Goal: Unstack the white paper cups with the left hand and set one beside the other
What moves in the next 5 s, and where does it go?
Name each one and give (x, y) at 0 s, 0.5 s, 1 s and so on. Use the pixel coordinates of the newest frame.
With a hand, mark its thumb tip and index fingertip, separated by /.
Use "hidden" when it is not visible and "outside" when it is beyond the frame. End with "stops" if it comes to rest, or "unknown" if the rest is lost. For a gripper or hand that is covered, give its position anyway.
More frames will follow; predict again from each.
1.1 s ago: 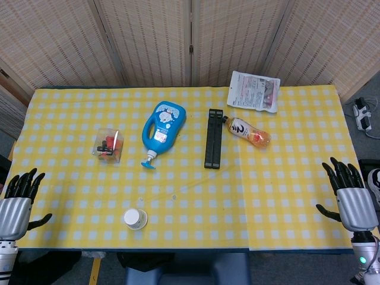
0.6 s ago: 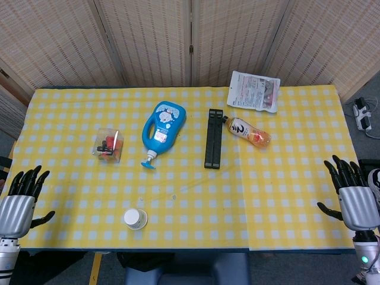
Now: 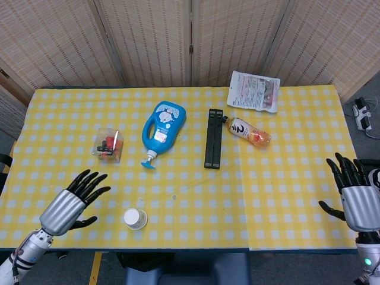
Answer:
white paper cup: (135, 219) (135, 219) (135, 219) (135, 219) (135, 219) (135, 219) (134, 219) (134, 215) (130, 209) (117, 204) (107, 208)
left robot hand: (97, 218)/(110, 188) (128, 228)/(148, 212) (132, 227)/(151, 212) (126, 228)/(145, 212) (125, 225)/(144, 208) (125, 224)/(142, 208) (124, 223)/(140, 209) (122, 219)/(137, 206) (117, 215)/(132, 200) (104, 210)/(117, 194) (96, 213)/(108, 197)

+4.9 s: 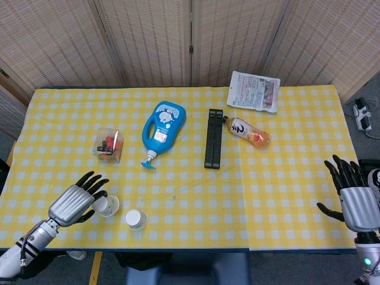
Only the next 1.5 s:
white paper cup: (106, 205) (113, 219) stops
left robot hand: (94, 211)/(107, 195) (102, 224)/(115, 208) (105, 223)/(118, 208) (106, 225)/(123, 205)

